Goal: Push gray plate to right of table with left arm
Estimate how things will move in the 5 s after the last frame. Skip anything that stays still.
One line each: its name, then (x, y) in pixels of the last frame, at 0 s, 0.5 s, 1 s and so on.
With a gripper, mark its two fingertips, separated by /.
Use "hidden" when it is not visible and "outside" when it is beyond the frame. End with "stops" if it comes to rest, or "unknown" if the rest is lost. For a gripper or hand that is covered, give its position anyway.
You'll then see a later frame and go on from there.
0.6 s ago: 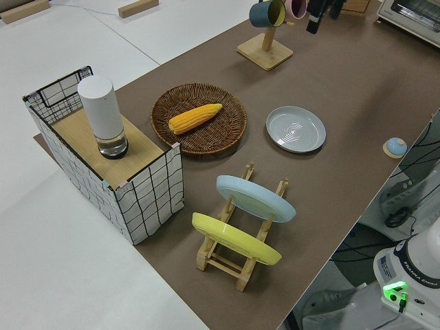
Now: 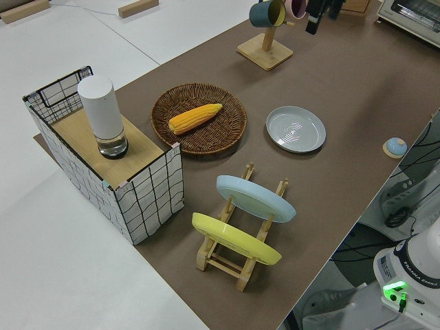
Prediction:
gray plate: (296, 129) (296, 129) (296, 129) (296, 129) (296, 129) (296, 129) (296, 129) (296, 129) (296, 129) (299, 127) (307, 120)
black robot gripper: (311, 32)/(333, 19) (311, 32)/(333, 18) (311, 32)/(333, 19) (311, 40)/(332, 26) (309, 57)/(329, 41) (299, 90)/(317, 72) (287, 124)/(304, 106) (285, 135)/(299, 118) (282, 146)/(294, 131) (284, 149)/(294, 137) (296, 140)/(302, 132)

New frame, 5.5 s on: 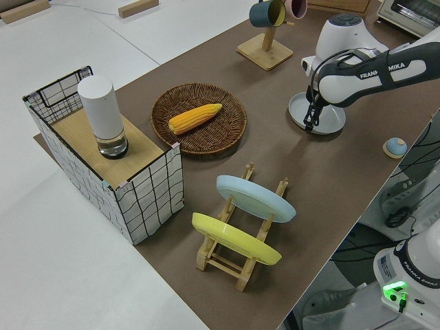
gray plate: (317, 113) (335, 101) (353, 89) (361, 83) (368, 78) stops
black robot gripper: (308, 130)/(311, 126) (329, 117)/(331, 114) (349, 105)/(352, 101) (358, 98)/(360, 95) (365, 93)/(369, 89) (364, 96)/(374, 85) (346, 93)/(360, 79) (329, 87)/(347, 72) (316, 73)/(337, 58) (317, 57)/(339, 42) (320, 41)/(343, 25)

